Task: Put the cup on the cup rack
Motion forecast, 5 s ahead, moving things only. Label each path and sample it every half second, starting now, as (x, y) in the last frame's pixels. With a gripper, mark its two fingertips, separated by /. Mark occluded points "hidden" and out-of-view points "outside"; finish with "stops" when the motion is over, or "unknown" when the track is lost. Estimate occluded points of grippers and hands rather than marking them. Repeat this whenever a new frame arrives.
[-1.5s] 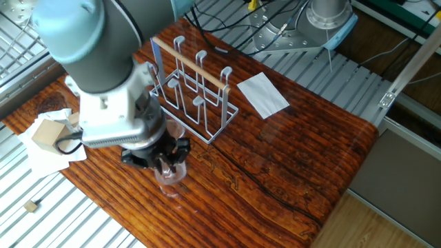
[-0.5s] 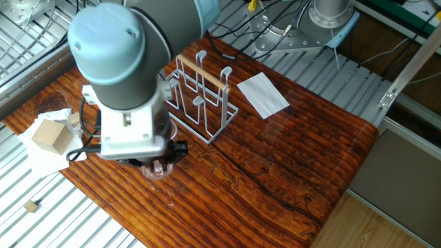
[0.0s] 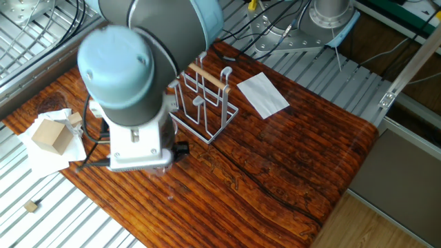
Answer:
gripper: (162, 163)/(161, 163) (167, 156)/(167, 156) (167, 158)/(166, 158) (171, 161)/(161, 163) (181, 165)/(160, 170) (182, 167)/(159, 174) (183, 169)/(160, 176) (182, 171)/(158, 177) (175, 170)/(151, 176) (174, 169)/(150, 175) (169, 167)/(145, 173)

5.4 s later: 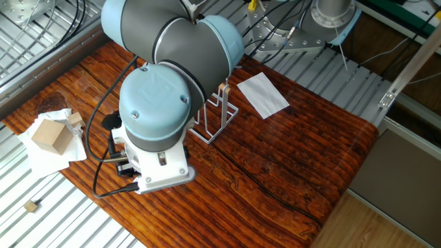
gripper: (167, 167)/(143, 172) (163, 165)/(139, 171) (164, 164)/(140, 169) (166, 158)/(140, 164) (164, 150)/(136, 155) (153, 145)/(126, 149) (146, 142)/(119, 146) (141, 142)/(114, 146) (140, 142)/(113, 146) (134, 144)/(108, 147) (121, 144)/(95, 147)

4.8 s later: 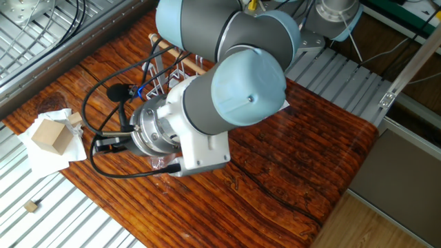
gripper: (127, 145)/(101, 148) (115, 143)/(88, 145) (114, 139)/(87, 142) (144, 146)/(119, 148) (170, 159)/(147, 159) (172, 166)/(151, 165) (167, 168)/(148, 167) (165, 169)/(146, 168) (160, 171)/(142, 170) (156, 171)/(138, 171) (154, 168)/(136, 169)

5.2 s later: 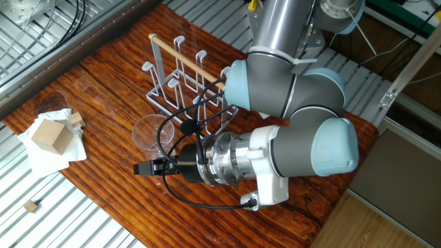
gripper: (153, 166)/(135, 167) (151, 164)/(133, 165) (153, 164)/(135, 165) (164, 168)/(147, 169) (169, 173)/(153, 175) (167, 174)/(152, 176) (165, 172)/(150, 174) (164, 170)/(149, 172) (162, 169)/(148, 171) (160, 167)/(145, 170) (157, 166)/(143, 169)

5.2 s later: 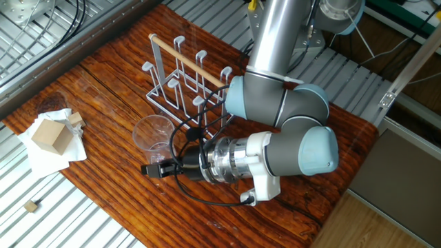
clear plastic cup with handle: (156, 143) (156, 143) (156, 142) (156, 142) (156, 143) (156, 144) (157, 145) (168, 149) (189, 152) (207, 155) (237, 164)
gripper: (157, 165)/(143, 168) (154, 165)/(142, 168) (152, 165)/(143, 167) (147, 166)/(147, 166) (146, 170)/(145, 170) (144, 171)/(143, 171) (144, 174)/(144, 174) (157, 177)/(157, 177) (168, 177)/(167, 177) (187, 181)/(187, 182) (214, 187)/(213, 188)

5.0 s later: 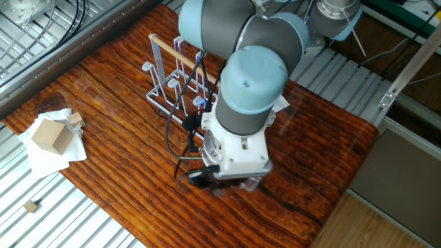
clear plastic cup with handle: (237, 164) (254, 169) (266, 171) (279, 171) (285, 170) (283, 173) (278, 178) (279, 180) (291, 171) (304, 154) (305, 145)
gripper: (214, 187)/(213, 187) (232, 190)/(232, 190) (243, 190)/(243, 190) (258, 189)/(258, 189) (263, 186)/(263, 186) (260, 188)/(260, 188) (251, 194)/(250, 194) (251, 196)/(251, 196) (266, 193)/(265, 193) (279, 177)/(279, 177) (280, 160)/(280, 161)

